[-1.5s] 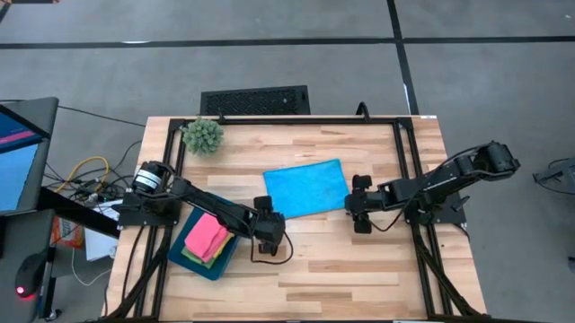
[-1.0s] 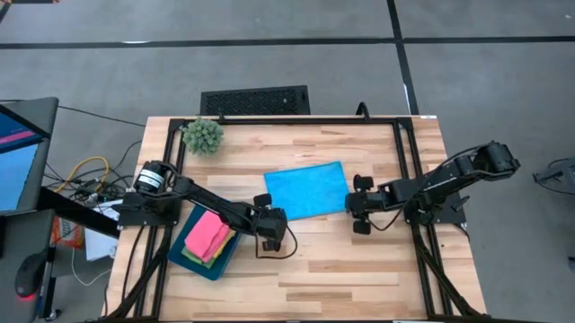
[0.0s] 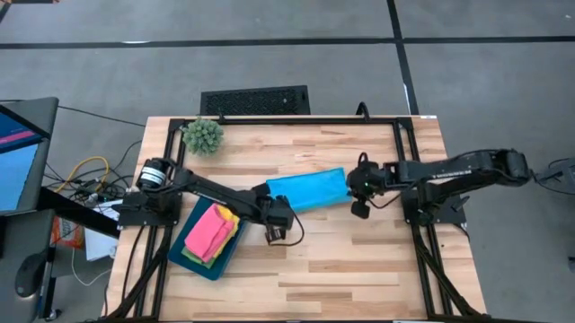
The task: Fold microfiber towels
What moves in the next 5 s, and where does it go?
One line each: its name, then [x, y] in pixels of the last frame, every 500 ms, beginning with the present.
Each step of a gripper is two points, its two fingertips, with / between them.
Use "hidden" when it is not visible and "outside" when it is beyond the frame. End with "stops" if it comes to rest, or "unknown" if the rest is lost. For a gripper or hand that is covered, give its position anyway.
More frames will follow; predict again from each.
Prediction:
blue microfiber towel: [308, 190] [309, 185] [309, 180] stops
robot's left gripper: [274, 213]/[274, 213] [274, 200]/[274, 200] [275, 186]/[275, 186] [275, 180]/[275, 180] [273, 179]/[273, 179] [272, 175]/[273, 179] [289, 172]/[293, 177] [283, 184]/[283, 184] [277, 186]/[278, 186] stops
robot's right gripper: [348, 194]/[349, 194] [347, 172]/[347, 172] [345, 169]/[345, 169] [343, 164]/[343, 164] [340, 161]/[341, 160] [341, 158]/[344, 153] [336, 169]/[338, 164] [342, 174]/[344, 169] [340, 168]/[343, 164] [333, 159]/[336, 155] [328, 153]/[331, 149]

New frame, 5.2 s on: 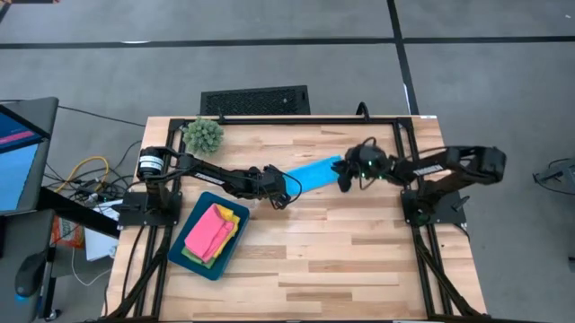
robot's left gripper: [278, 187]/[278, 187] [278, 187]/[278, 187] [279, 188]/[279, 188] [284, 188]/[284, 188] [285, 193]/[285, 193] [285, 192]/[285, 193] [285, 192]/[285, 193] [286, 192]/[287, 192] [281, 189]/[281, 189] [266, 188]/[279, 188] [272, 192]/[285, 188]
robot's right gripper: [330, 167]/[333, 163] [336, 175]/[339, 170] [329, 158]/[333, 155] [309, 173]/[313, 169] [303, 167]/[307, 163] [298, 171]/[302, 167] [303, 164]/[307, 159] [309, 183]/[313, 179] [309, 178]/[312, 173] [327, 164]/[330, 159] [336, 164]/[340, 159]

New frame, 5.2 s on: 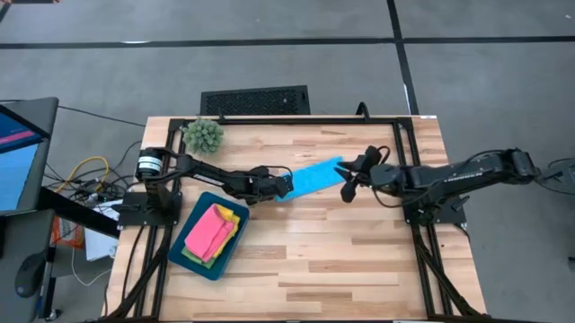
blue microfiber towel: [309, 179] [309, 179] [306, 184] [303, 189] [301, 190] [300, 191] [301, 191] [303, 190] [307, 189] stops
robot's left gripper: [273, 191]/[283, 188] [281, 191]/[281, 191] [280, 190]/[280, 190] [279, 194]/[279, 194] [284, 193]/[284, 193] [288, 189]/[288, 189] [290, 187]/[290, 187] [294, 186]/[294, 186] stops
robot's right gripper: [335, 168]/[338, 163] [328, 179]/[331, 173] [324, 184]/[327, 179] [306, 193]/[309, 187] [297, 198]/[299, 193] [296, 194]/[299, 188] [295, 191]/[298, 186] [293, 184]/[296, 179] [298, 204]/[301, 199] [298, 204]/[301, 199] [331, 193]/[335, 188]

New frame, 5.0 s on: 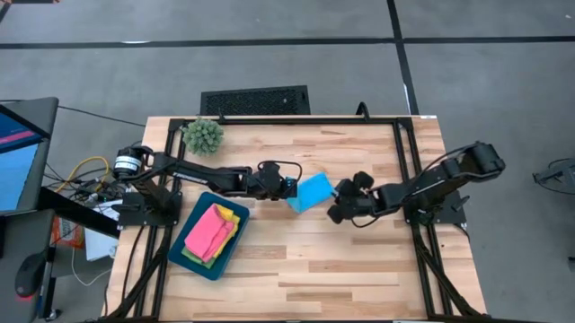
robot's left gripper: [296, 190]/[296, 190] [300, 191]/[300, 191] [315, 193]/[315, 193] [316, 185]/[317, 185] [316, 188]/[319, 188] [318, 183]/[327, 181] [325, 166]/[333, 164] [323, 154]/[330, 154] [322, 155]/[330, 154] [322, 156]/[329, 156] [323, 160]/[330, 160]
robot's right gripper: [331, 193]/[335, 188] [328, 191]/[332, 187] [326, 193]/[329, 188] [326, 195]/[330, 191] [327, 188]/[331, 183] [328, 189]/[332, 184] [343, 196]/[348, 194] [337, 197]/[346, 192] [333, 200]/[341, 195] [329, 202]/[338, 197] [330, 202]/[331, 201]

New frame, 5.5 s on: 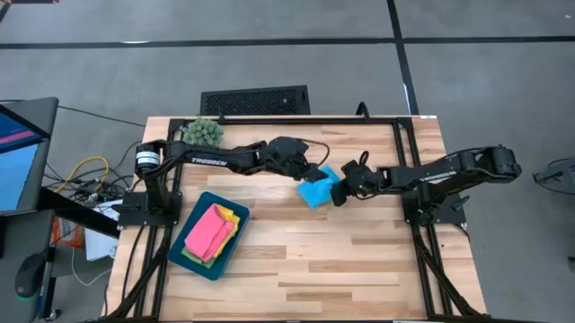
blue microfiber towel: [320, 187] [321, 186] [322, 186] [322, 186] [323, 185] [324, 185] [326, 185] [328, 186] [328, 190] [306, 199] [247, 216]
robot's left gripper: [321, 174]/[328, 176] [310, 190]/[318, 199] [313, 198]/[321, 206] [311, 202]/[320, 209] [301, 204]/[311, 210] [298, 196]/[310, 195] [312, 197]/[322, 193] [312, 193]/[318, 190] [318, 195]/[319, 195] [301, 196]/[301, 196] [236, 209]/[236, 209]
robot's right gripper: [333, 186]/[333, 185] [333, 175]/[337, 172] [337, 177]/[344, 171] [331, 182]/[339, 176] [334, 182]/[342, 175] [334, 180]/[342, 174] [333, 179]/[341, 173] [333, 179]/[341, 173] [338, 168]/[345, 164] [348, 160]/[353, 157] [344, 170]/[349, 166]

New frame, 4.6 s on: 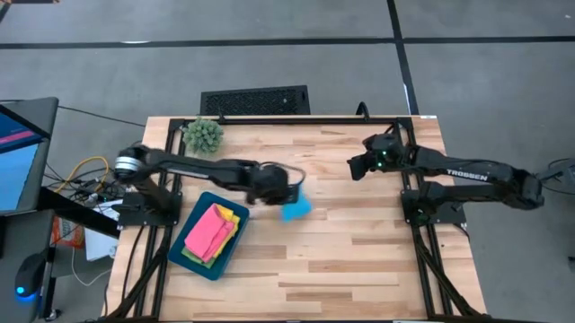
blue microfiber towel: [294, 203] [235, 219] [219, 224] [218, 229] [217, 234] stops
robot's left gripper: [289, 200]/[289, 200] [227, 216]/[228, 216] [205, 231]/[206, 231] [194, 237]/[206, 236] [217, 186]/[227, 186] [180, 130]/[186, 132] [206, 166]/[209, 169] [217, 195]/[211, 201] [217, 200]/[211, 211] [219, 199]/[214, 210] [223, 201]/[218, 211]
robot's right gripper: [347, 162]/[352, 159] [344, 171]/[348, 168] [340, 168]/[344, 165] [338, 173]/[342, 170] [334, 159]/[335, 154] [409, 129]/[409, 121] [408, 144]/[407, 140] [385, 171]/[381, 164] [362, 182]/[361, 176] stops

